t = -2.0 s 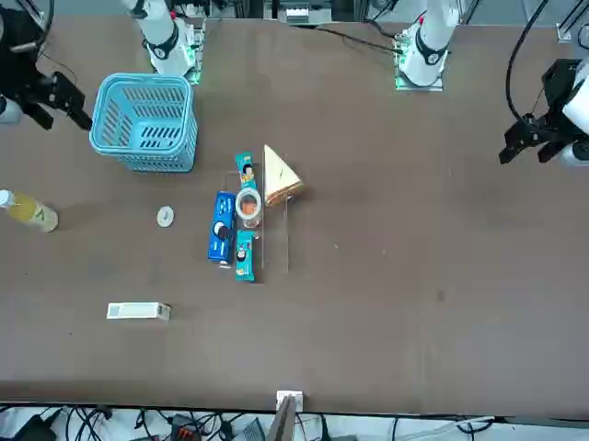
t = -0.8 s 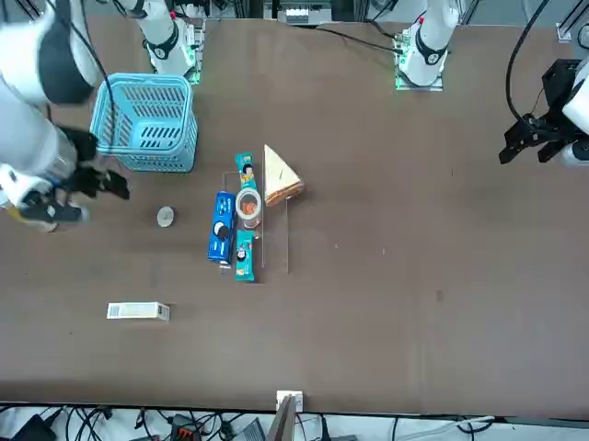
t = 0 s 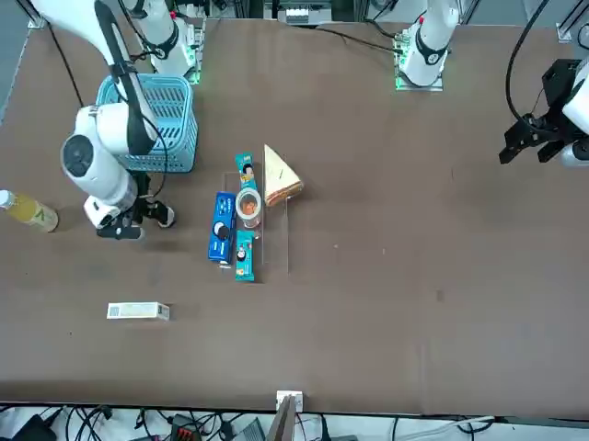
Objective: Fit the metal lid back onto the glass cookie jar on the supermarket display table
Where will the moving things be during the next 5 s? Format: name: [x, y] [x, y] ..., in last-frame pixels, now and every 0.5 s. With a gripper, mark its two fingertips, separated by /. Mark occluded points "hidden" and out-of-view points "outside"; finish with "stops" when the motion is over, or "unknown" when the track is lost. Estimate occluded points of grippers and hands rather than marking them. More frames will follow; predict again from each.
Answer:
round metal lid: [165, 216] [165, 217] [165, 217] [165, 217] [165, 217] [165, 217] [165, 218] [163, 219] [157, 220] [193, 209] [235, 202]
left gripper: [166, 221]/[141, 220] [174, 215]/[152, 213] [174, 215]/[153, 214] [175, 214]/[155, 214] [176, 214]/[155, 214] [174, 215]/[156, 216] [173, 216]/[157, 217] [170, 217]/[154, 218] [165, 219]/[148, 219] [201, 208]/[184, 204] [244, 201]/[226, 197]

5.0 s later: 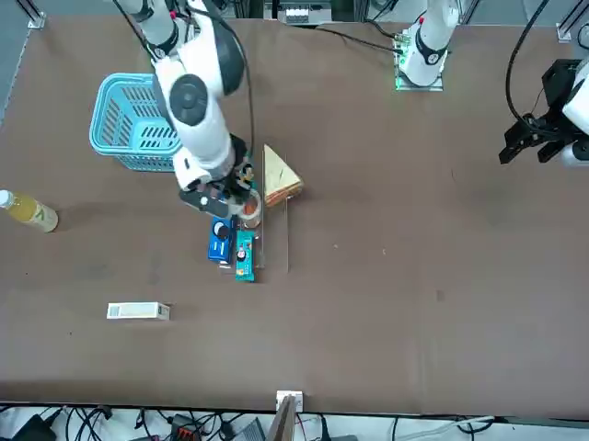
round metal lid: [235, 202] [245, 204] [251, 205] stops
left gripper: [244, 201]/[226, 197] [253, 204]/[237, 198] [258, 205]/[242, 199] stops

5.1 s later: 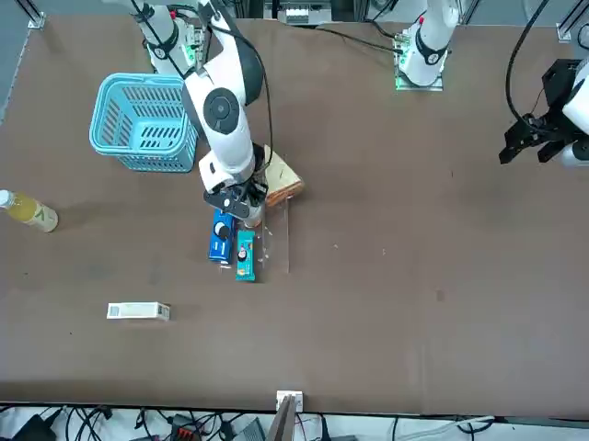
left gripper: [258, 204]/[242, 199] [258, 204]/[242, 199] [258, 204]/[242, 199] [260, 204]/[240, 199] [262, 205]/[237, 198] [258, 196]/[232, 188] [201, 170]/[170, 163] [144, 144]/[108, 138] [100, 112]/[60, 112] [87, 120]/[45, 122] [82, 138]/[39, 141]

